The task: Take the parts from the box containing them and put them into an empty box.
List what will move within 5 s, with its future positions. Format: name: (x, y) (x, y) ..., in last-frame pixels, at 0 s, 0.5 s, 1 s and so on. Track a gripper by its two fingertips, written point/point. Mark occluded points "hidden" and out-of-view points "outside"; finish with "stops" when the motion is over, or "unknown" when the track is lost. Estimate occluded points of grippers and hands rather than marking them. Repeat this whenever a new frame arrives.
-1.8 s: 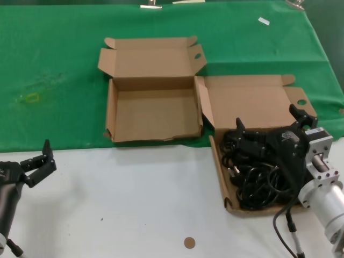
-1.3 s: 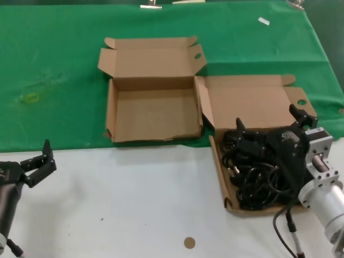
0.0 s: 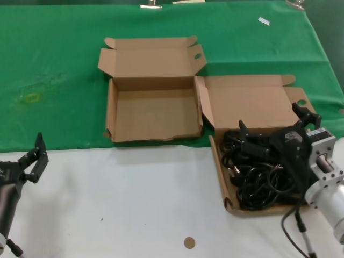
black coiled power cable: (270, 181) (270, 181) (270, 181) (270, 181) (270, 181) (270, 182) (269, 182) (264, 171) (248, 144) (207, 117) (170, 101)
robot's left gripper: outside/(41, 136) (9, 135)/(32, 134) (16, 134)/(25, 133) (19, 133)/(23, 133) stops
robot's right gripper: (244, 124)/(295, 107) (256, 130)/(302, 101) (274, 163)/(300, 115) (293, 194)/(299, 140) (293, 205)/(291, 155) (287, 195)/(284, 159) (284, 184)/(283, 166) (281, 170)/(281, 164) (268, 141)/(268, 137) (222, 110)/(222, 106) (183, 100)/(183, 96)

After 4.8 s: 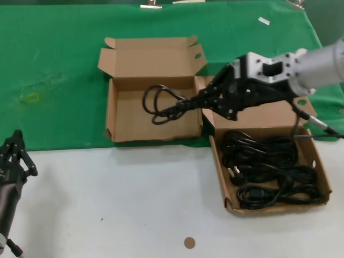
black coiled power cable: (176, 104) (160, 97) (148, 90) (149, 102) (152, 111) stops
robot's left gripper: (19, 133)/(23, 133) (19, 133)/(23, 133) (19, 133)/(23, 133) (19, 133)/(23, 133) (19, 133)/(23, 133) (18, 134)/(23, 133) (12, 135)/(29, 134) outside/(39, 136) outside/(46, 139) outside/(49, 140) outside/(49, 140)
robot's right gripper: (196, 104)/(196, 99) (173, 97)/(173, 93) (164, 89)/(164, 84) (163, 84)/(163, 79) (164, 85)/(164, 74) (160, 93)/(162, 69) (151, 106)/(165, 65) (156, 110)/(184, 69) (178, 112)/(217, 79) (213, 116)/(260, 95) (240, 122)/(291, 108)

